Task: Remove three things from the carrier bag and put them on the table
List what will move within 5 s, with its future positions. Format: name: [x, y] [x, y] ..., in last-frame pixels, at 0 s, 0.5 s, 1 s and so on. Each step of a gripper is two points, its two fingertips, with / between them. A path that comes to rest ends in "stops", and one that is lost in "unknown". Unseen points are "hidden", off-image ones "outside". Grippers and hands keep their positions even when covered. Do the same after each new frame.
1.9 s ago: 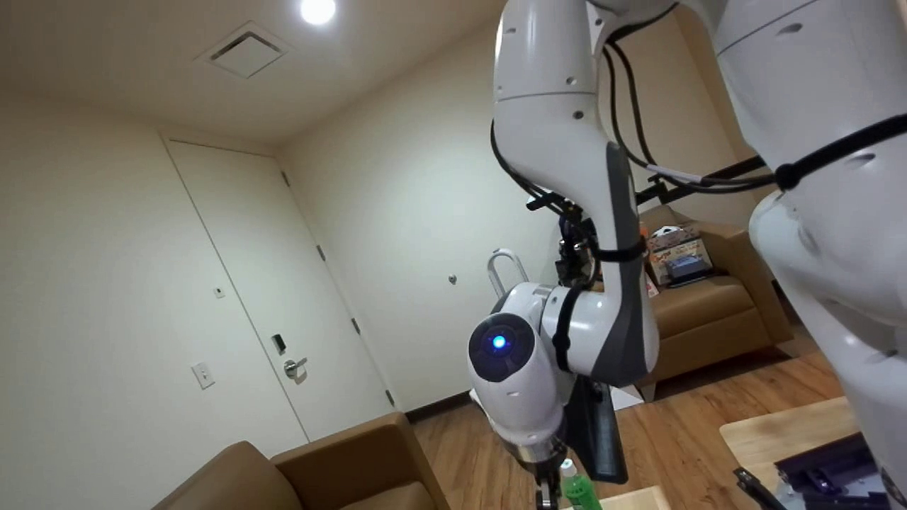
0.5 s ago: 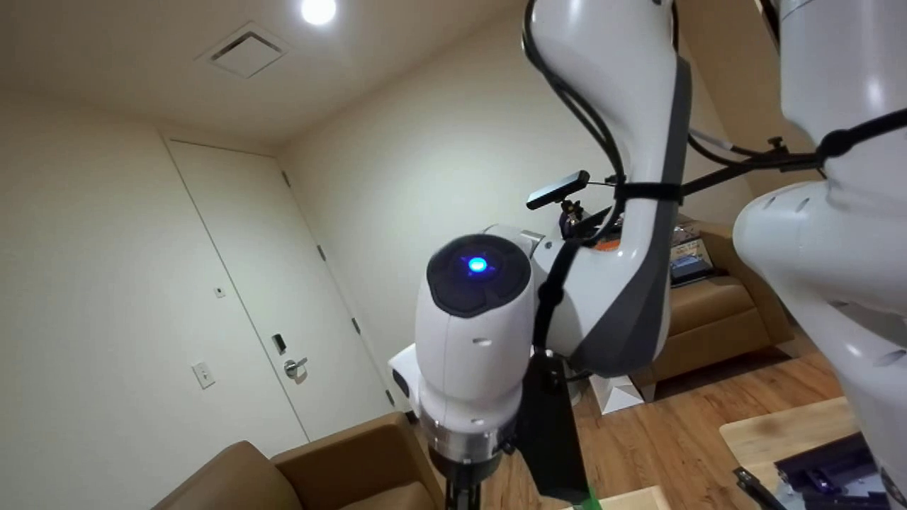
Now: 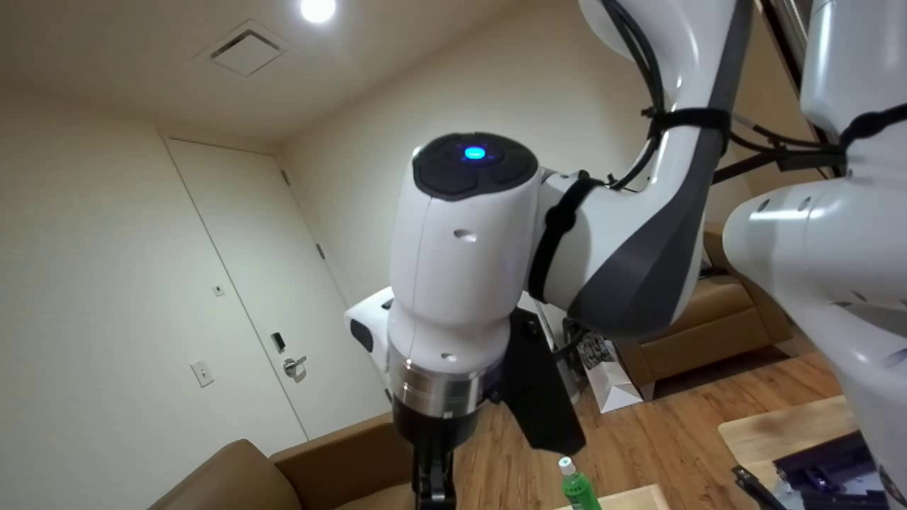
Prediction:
gripper: [424, 441]/outside [436, 509]/outside outside outside outside outside outside outside outside outside outside

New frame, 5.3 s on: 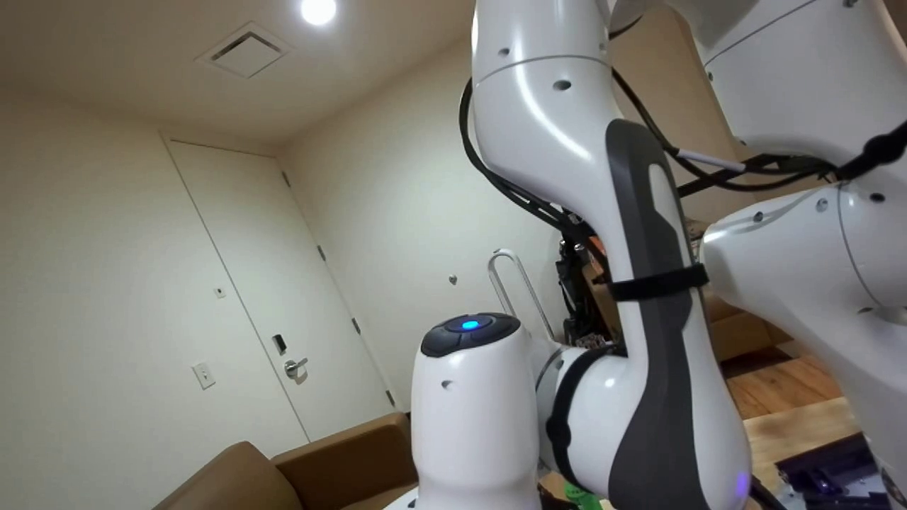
navy blue cloth: hidden hidden hidden hidden [394, 489] [408, 478] [413, 454] [409, 434] [418, 404] [426, 440] [434, 476]
gripper: outside outside outside outside [333, 444]/[329, 448] [370, 455]/[366, 459] [356, 360]/[352, 361] [356, 332]/[351, 333] [366, 300]/[361, 300] [381, 401]/[377, 401] [393, 412]/[389, 412]

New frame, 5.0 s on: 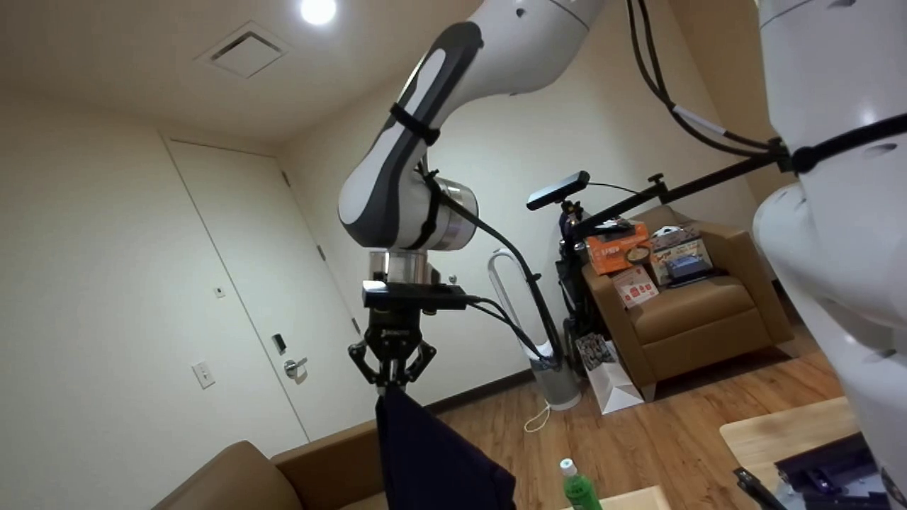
navy blue cloth: [434, 476] [466, 494] [465, 499] [486, 504] hidden hidden hidden hidden hidden hidden hidden
gripper: [393, 412]/[389, 412] [441, 461]/[437, 462] [446, 480]/[443, 480] [485, 503]/[481, 504] outside outside outside [500, 461]/[448, 478] [488, 427]/[433, 448] [471, 411]/[415, 440] [469, 474]/outside

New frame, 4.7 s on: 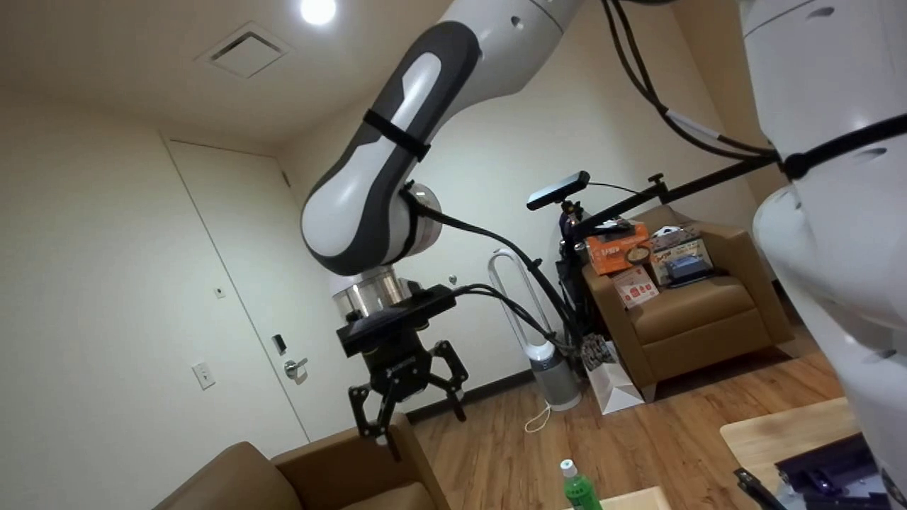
gripper: [461, 419]/[403, 455] [482, 498]/outside [484, 507]/outside outside outside outside outside outside outside outside outside

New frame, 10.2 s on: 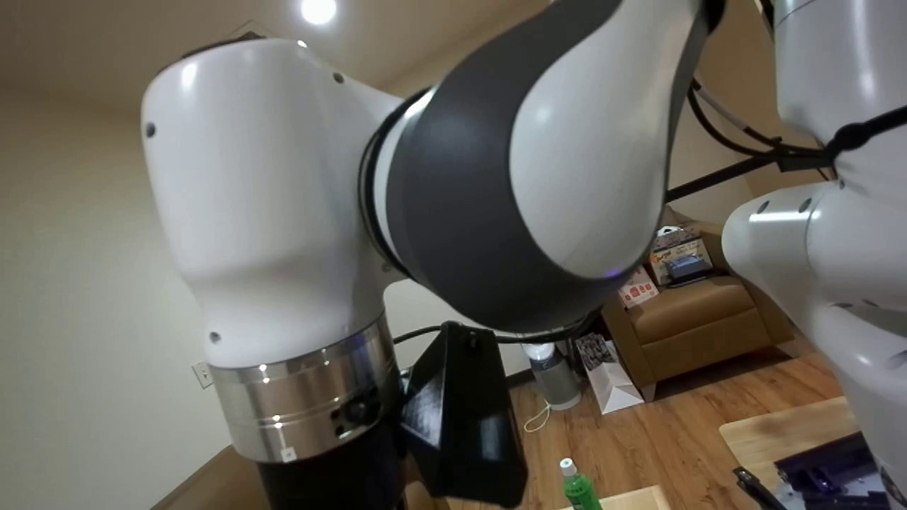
olive green garment: hidden hidden hidden [411, 392] [420, 378] [428, 364] [440, 338] [528, 302] [568, 282] [522, 302] [532, 297]
gripper: outside [323, 459]/[319, 464] [320, 255]/[315, 256] [306, 219]/[301, 220] [331, 36]/[326, 35] [344, 28]/[340, 26] outside outside outside [415, 11]/[412, 10] [414, 25]/[412, 24]

